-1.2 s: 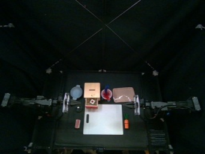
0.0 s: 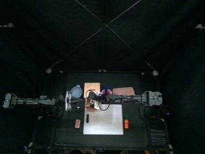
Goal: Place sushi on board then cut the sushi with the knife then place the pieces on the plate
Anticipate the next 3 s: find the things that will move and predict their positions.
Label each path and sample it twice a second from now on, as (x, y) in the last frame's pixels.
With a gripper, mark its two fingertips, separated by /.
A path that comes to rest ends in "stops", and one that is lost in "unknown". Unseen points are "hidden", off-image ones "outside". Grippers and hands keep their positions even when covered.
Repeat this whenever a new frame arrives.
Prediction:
robot's left gripper: (81, 99)/(81, 101) (80, 100)/(79, 102) (79, 101)/(78, 103) (79, 102)/(78, 103) stops

